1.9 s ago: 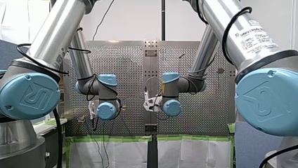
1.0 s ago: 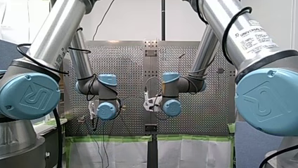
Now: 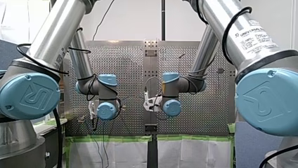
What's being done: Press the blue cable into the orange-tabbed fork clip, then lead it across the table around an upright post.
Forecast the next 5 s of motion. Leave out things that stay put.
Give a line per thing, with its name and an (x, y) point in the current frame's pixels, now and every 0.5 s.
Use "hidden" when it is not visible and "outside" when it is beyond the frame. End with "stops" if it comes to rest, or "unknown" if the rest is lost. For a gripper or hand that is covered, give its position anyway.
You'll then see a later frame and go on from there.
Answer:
blue cable: (107, 127) (107, 127) (107, 127) (107, 127) (107, 127) (107, 127) (106, 128) (104, 133) (105, 130) (105, 125) (104, 126)
robot's left gripper: (117, 102) (117, 102) (117, 102) (117, 102) (117, 102) (117, 102) (115, 106) (113, 111) (114, 108) (113, 101) (109, 103)
robot's right gripper: (160, 99) (160, 99) (160, 99) (160, 99) (160, 99) (160, 99) (158, 101) (156, 117) (156, 112) (153, 94) (152, 99)

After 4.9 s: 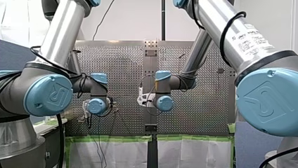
blue cable: (104, 126) (101, 129) (101, 131) (103, 131) (102, 131) (102, 131) (103, 131) (104, 131) (104, 131) (105, 129) (106, 128)
robot's left gripper: (110, 102) (101, 110) (103, 114) (106, 114) (105, 114) (105, 117) (107, 115) (107, 116) (108, 116) (105, 114) (105, 113)
robot's right gripper: (152, 97) (152, 106) (156, 112) (159, 114) (158, 116) (159, 116) (162, 116) (164, 116) (165, 119) (169, 114) (177, 112)

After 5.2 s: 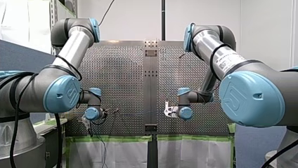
robot's left gripper: (105, 113) (104, 111) (104, 111) (103, 110) (102, 116) (101, 122) (105, 116) (109, 106) (111, 111) (111, 116) (111, 115)
robot's right gripper: (176, 110) (177, 106) (185, 105) stops

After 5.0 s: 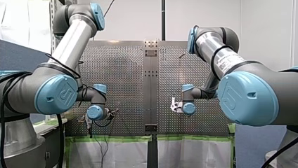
robot's left gripper: (111, 115) (111, 115) (111, 115) (111, 115) (116, 113) (121, 112) (123, 115) (125, 109) stops

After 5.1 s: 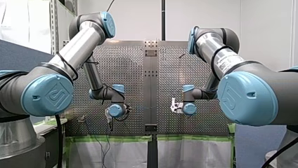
blue cable: (111, 123) (111, 123) (111, 123) (112, 121) (112, 120) (112, 119) (112, 118) (112, 116) (114, 114) (115, 112) (117, 109)
robot's left gripper: (127, 109) (127, 109) (130, 105) (132, 95) (134, 95) (135, 91) (135, 89) (138, 86) (139, 79) (141, 75) (144, 70)
robot's right gripper: (184, 107) (183, 107) (183, 107) (182, 103) (180, 98) (177, 89) (173, 78) (171, 72) (170, 64) (169, 56) (171, 49)

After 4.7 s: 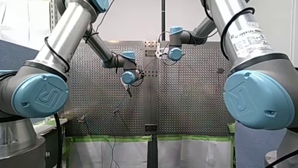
blue cable: (115, 111) (117, 108) (119, 106) (121, 104) (122, 102) (122, 102) (122, 102) (123, 102) (123, 103) (125, 102) (126, 101)
robot's left gripper: (142, 73) (145, 67) (149, 62) (151, 57) (151, 53) (149, 53) (150, 53) (154, 60) (155, 61) (157, 63) (155, 65)
robot's right gripper: (170, 53) (173, 46) (177, 44) (184, 44) (189, 45) (191, 45) (195, 46) (199, 51) (199, 60) (199, 70) (199, 76)

